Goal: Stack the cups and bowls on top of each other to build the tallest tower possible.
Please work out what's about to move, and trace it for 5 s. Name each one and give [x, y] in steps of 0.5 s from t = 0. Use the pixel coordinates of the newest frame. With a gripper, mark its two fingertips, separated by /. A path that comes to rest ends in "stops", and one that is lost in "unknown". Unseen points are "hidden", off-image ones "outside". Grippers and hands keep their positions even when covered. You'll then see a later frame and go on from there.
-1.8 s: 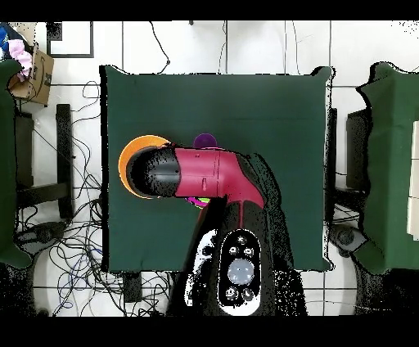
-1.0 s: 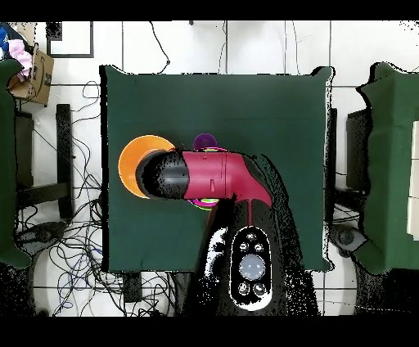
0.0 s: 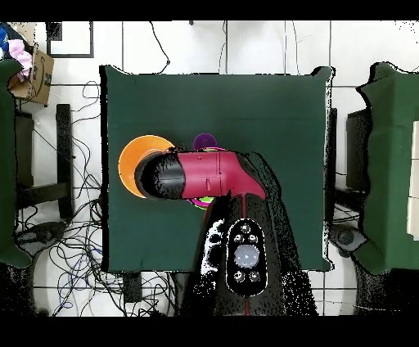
gripper: [195, 161]/[195, 161] [195, 162]/[195, 162] [198, 161]/[198, 161] [199, 161]/[199, 161] [200, 164]/[200, 164] [203, 168]/[203, 168] [203, 170]/[203, 170] [202, 171]/[202, 171] stops

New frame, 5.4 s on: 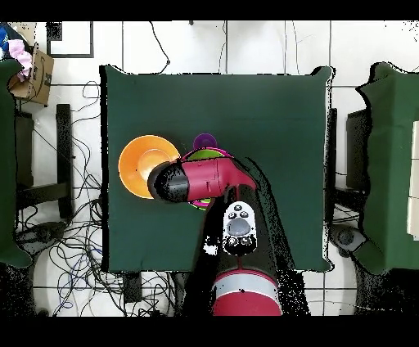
large magenta bowl: [208, 177] [208, 177] [208, 177] [208, 177] [212, 176] [218, 174] [243, 155] [242, 145] stops
large red bowl: hidden hidden hidden hidden hidden hidden [233, 157] [230, 147] stops
green bowl: [207, 176] [206, 176] [205, 176] [204, 176] [210, 175] [217, 173] [272, 159] [301, 172] [278, 183] [287, 172] [287, 175]
green bowl: [210, 187] [210, 187] [210, 187] [210, 187] [210, 187] hidden hidden [219, 205] stops
small red bowl: hidden hidden hidden hidden hidden hidden hidden [278, 122] [272, 111] stops
small blue bowl: hidden hidden hidden hidden hidden hidden hidden [283, 153] [291, 142] [301, 126] [301, 128]
red cup: hidden hidden hidden hidden hidden hidden [281, 155] [334, 144] [327, 124] [333, 85] [331, 60]
gripper: [199, 170]/[199, 170] [199, 171]/[200, 171] [194, 169]/[205, 176] [195, 169]/[206, 176] [195, 167]/[206, 174] [194, 165]/[207, 172] [194, 162]/[206, 170] [193, 162]/[206, 170] [192, 163]/[204, 171] [191, 167]/[202, 173] [194, 162]/[206, 168]

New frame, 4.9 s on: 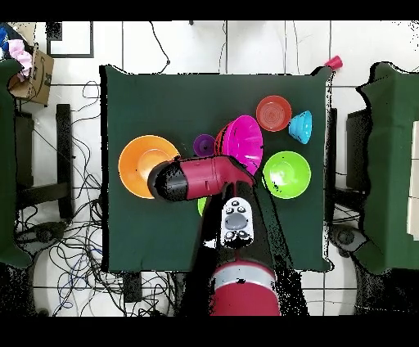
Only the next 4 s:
large orange bowl: [150, 167] [150, 167] [150, 167] [150, 167] [150, 167] [148, 168] [141, 173] [130, 182] [128, 183]
purple cup: [204, 146] [208, 143] [206, 144] [202, 143] [194, 140] [184, 133] [182, 131] [182, 140] hidden
large magenta bowl: [243, 146] [247, 139] [244, 129] [243, 127] [240, 128] [232, 131] [226, 135] stops
large red bowl: [230, 147] [236, 143] [237, 139] [237, 138] [235, 137] hidden hidden hidden hidden
small red bowl: [274, 113] [277, 110] [280, 106] stops
red cup: [334, 64] [318, 48] [301, 42] [289, 42] [290, 42] [298, 42] [304, 43] stops
gripper: [192, 164]/[203, 170] [211, 157]/[222, 162] [229, 153]/[239, 158] [225, 152]/[236, 157] [215, 147]/[227, 152] [191, 146]/[203, 150] [168, 149]/[180, 153] [150, 153]/[162, 157] [154, 142]/[166, 147]

